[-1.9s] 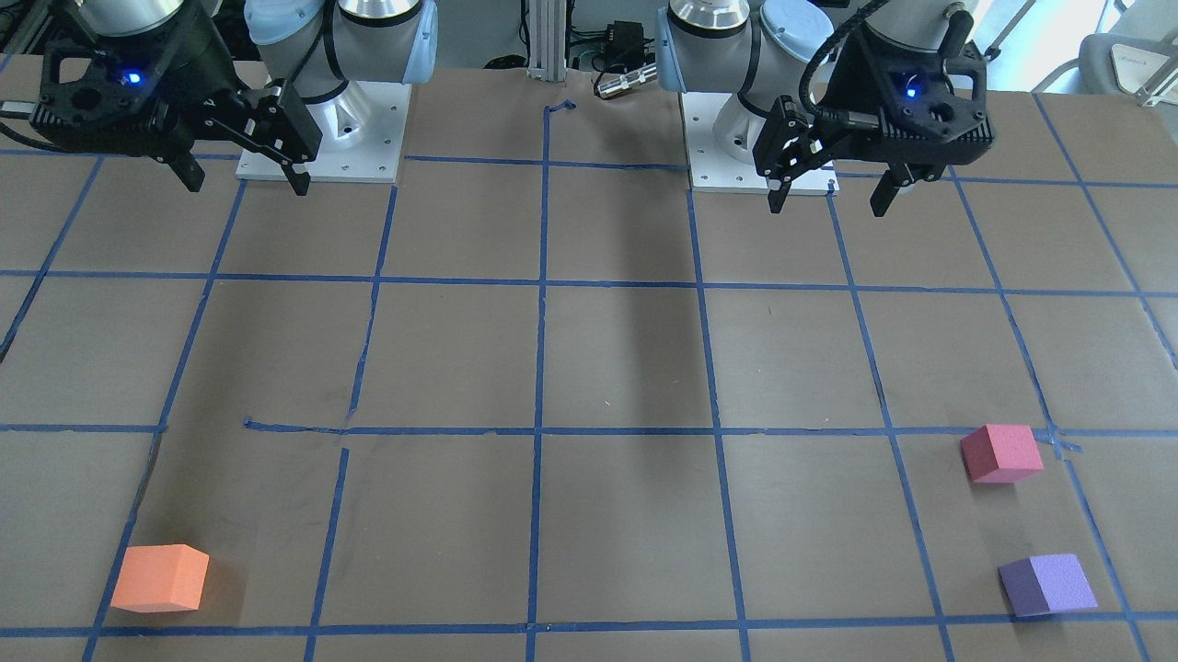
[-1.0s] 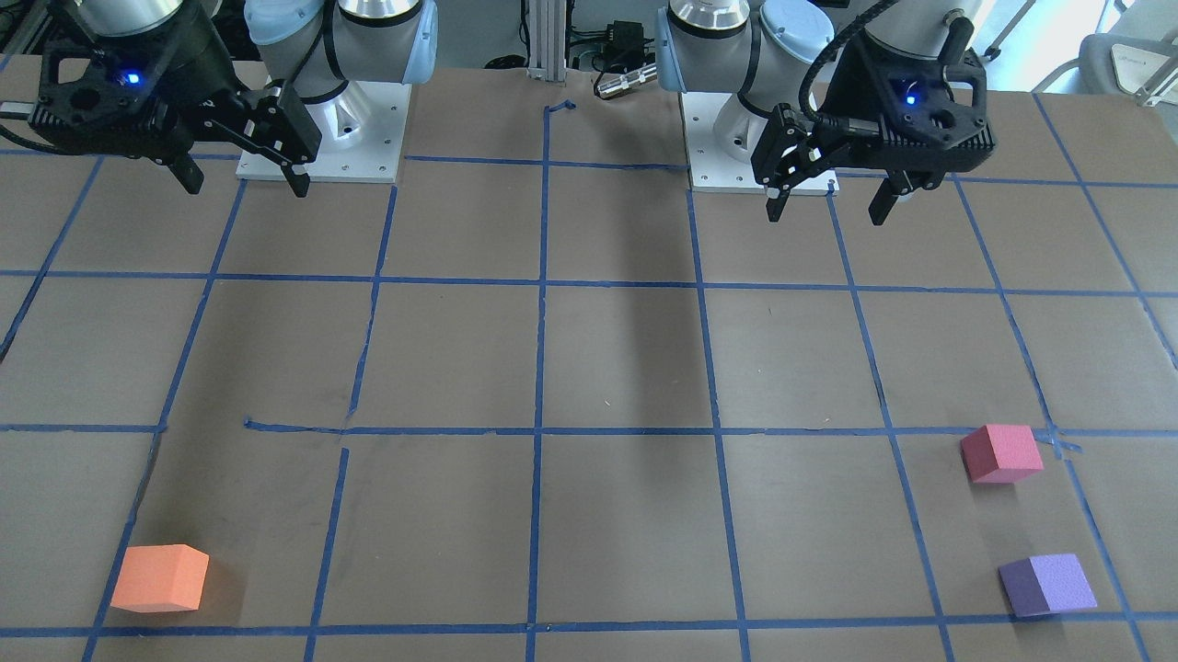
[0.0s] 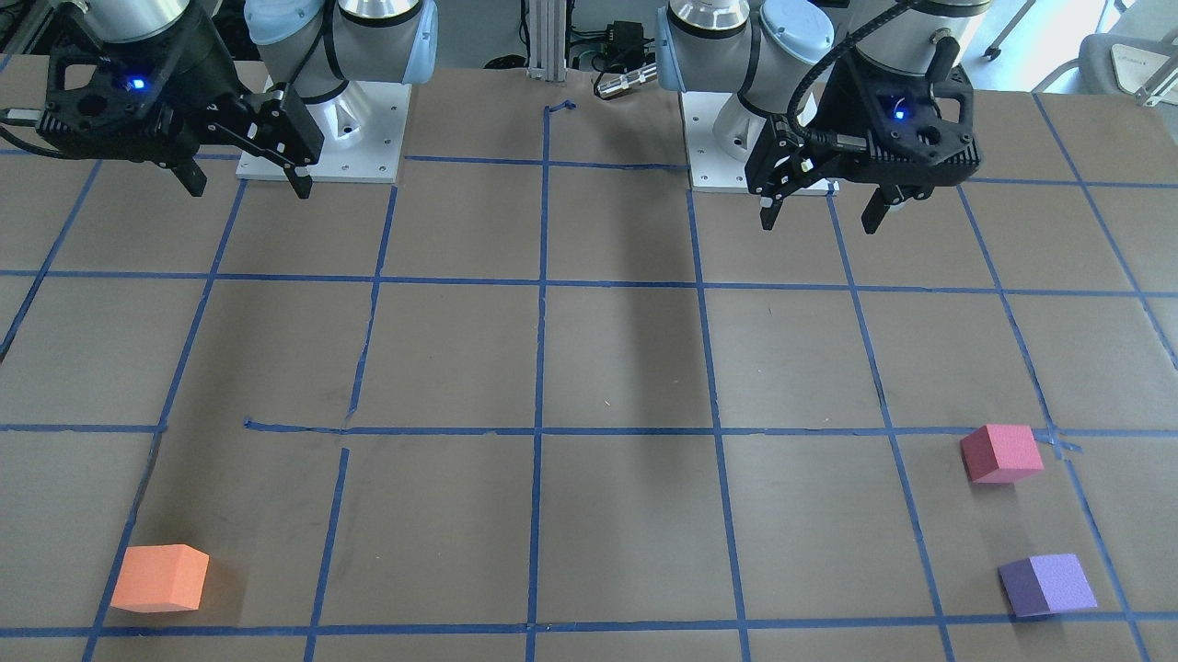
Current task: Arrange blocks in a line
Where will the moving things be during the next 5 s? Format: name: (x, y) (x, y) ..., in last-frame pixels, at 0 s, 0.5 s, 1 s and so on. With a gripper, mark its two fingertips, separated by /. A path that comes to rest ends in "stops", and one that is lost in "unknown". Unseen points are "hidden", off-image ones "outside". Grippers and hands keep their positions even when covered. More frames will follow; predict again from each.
robot's left gripper: (861, 229)/(769, 225) (864, 232)/(771, 229) (865, 235)/(772, 232) (866, 237)/(772, 234) (867, 244)/(773, 240) (865, 247)/(772, 244) (866, 250)/(774, 248) stops
robot's right gripper: (304, 189)/(204, 186) (301, 193)/(201, 189) (278, 207)/(179, 199) (200, 251)/(99, 247) (173, 376)/(68, 384) (172, 467)/(76, 478) (178, 515)/(89, 524) (191, 536)/(107, 545) (201, 554)/(120, 562) (189, 571)/(129, 577) (194, 572)/(140, 576)

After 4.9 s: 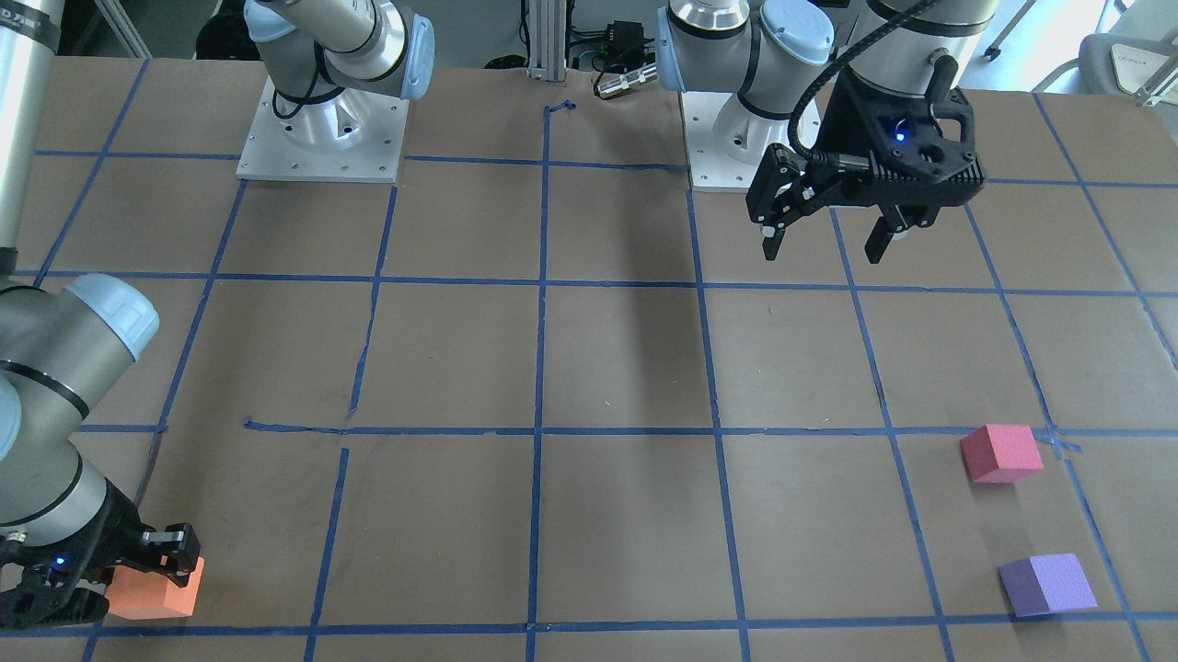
orange block: (155, 585) (298, 561) (442, 537) (522, 527) (544, 528) (561, 530) stops
robot's left gripper: (865, 258)/(772, 256) (864, 260)/(771, 257) (864, 261)/(770, 258) (863, 262)/(770, 259) (863, 262)/(770, 259) (864, 261)/(771, 258) (863, 260)/(770, 257) (863, 257)/(770, 253) (854, 285)/(763, 281) (790, 410)/(703, 402) (686, 507)/(605, 492)
robot's right gripper: (187, 574)/(133, 579) (345, 539)/(291, 539) (494, 516)/(444, 513) (566, 516)/(519, 514) (582, 519)/(537, 517) (583, 522)/(539, 520) (601, 526)/(528, 522) (571, 486)/(488, 481) (405, 403)/(304, 400) (304, 330)/(196, 323) (297, 302)/(189, 295)

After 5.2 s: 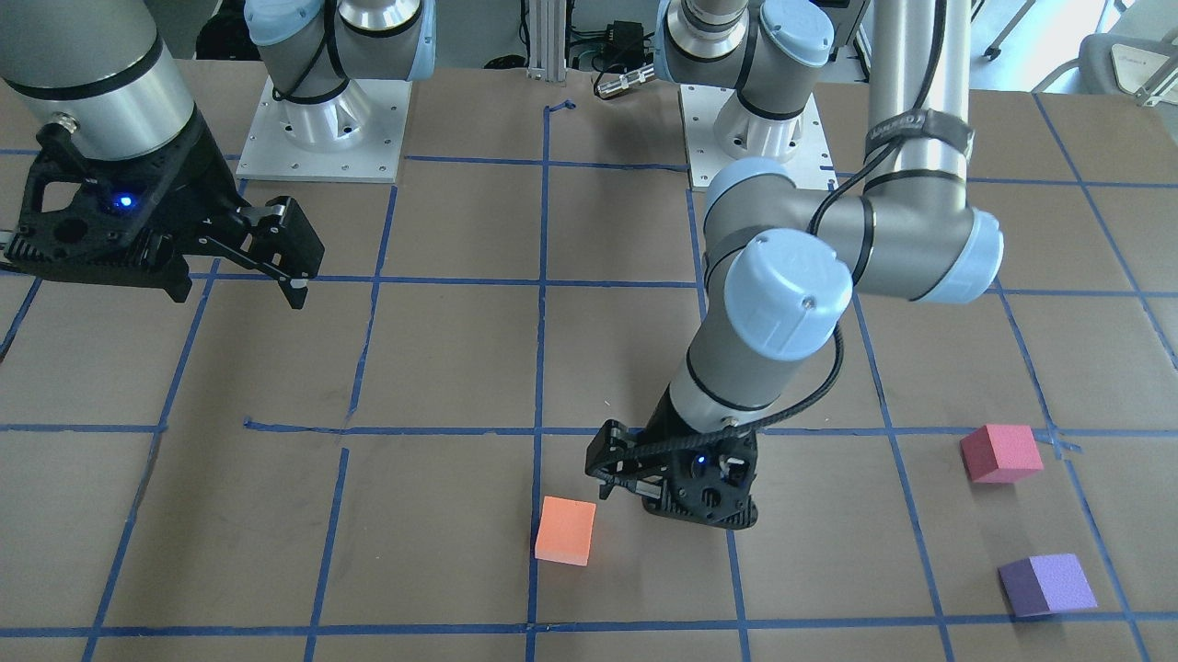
orange block: (565, 531) (565, 531) (565, 531) (592, 537) (642, 549) (792, 539) (955, 527) (1050, 521) stops
robot's left gripper: (653, 532)/(576, 517) (613, 549)/(539, 533) (597, 546)/(526, 530) (589, 548)/(536, 536) (644, 554)/(599, 547) (873, 563)/(831, 566) (1029, 539)/(990, 539) (1066, 533)/(1027, 533) (1065, 533)/(1028, 534) (1054, 537)/(1018, 537) (1039, 534)/(1003, 533)
robot's right gripper: (300, 283)/(193, 275) (307, 256)/(203, 248) (304, 252)/(200, 245) (303, 251)/(198, 244) (303, 250)/(197, 243) stops

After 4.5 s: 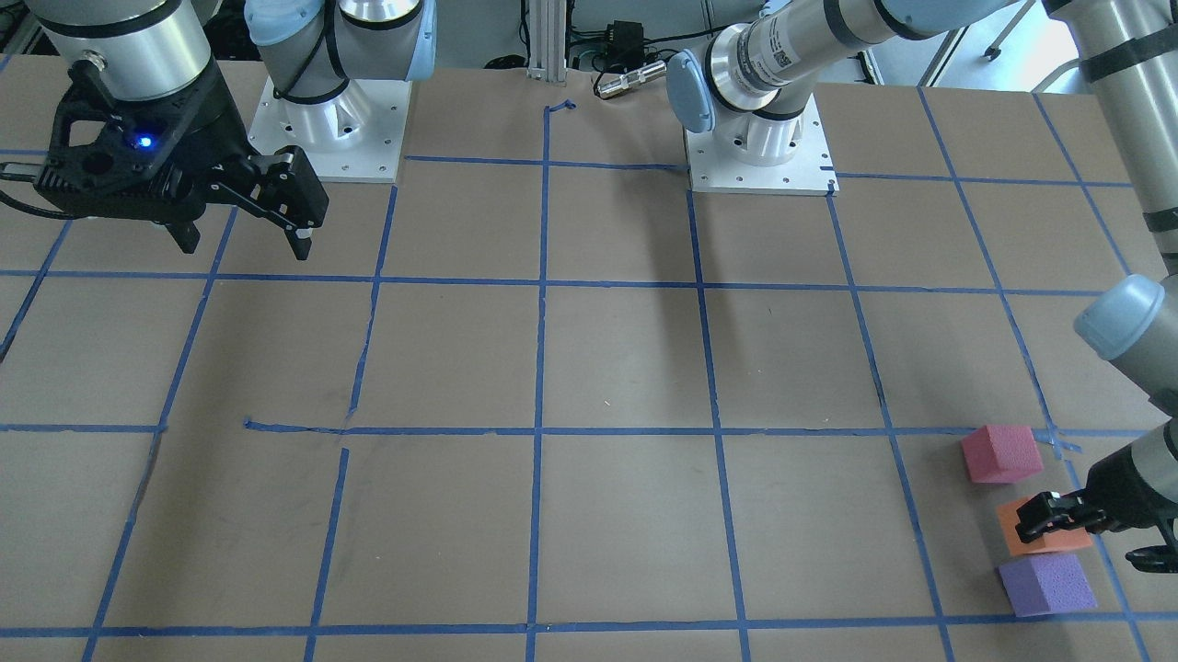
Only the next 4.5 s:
orange block: (1044, 524) (1043, 521) (1042, 518) (1042, 515) (1037, 517) (1030, 515) stops
robot's left gripper: (1053, 537)/(1017, 537) (1039, 534)/(1003, 533) (1042, 533)/(1006, 533) (1053, 527)/(1018, 527) (1049, 526)/(1016, 530) (1033, 526)/(999, 529) (1034, 525)/(995, 527) (1061, 515)/(1000, 518) (1046, 454)/(979, 451) (973, 371)/(889, 365)

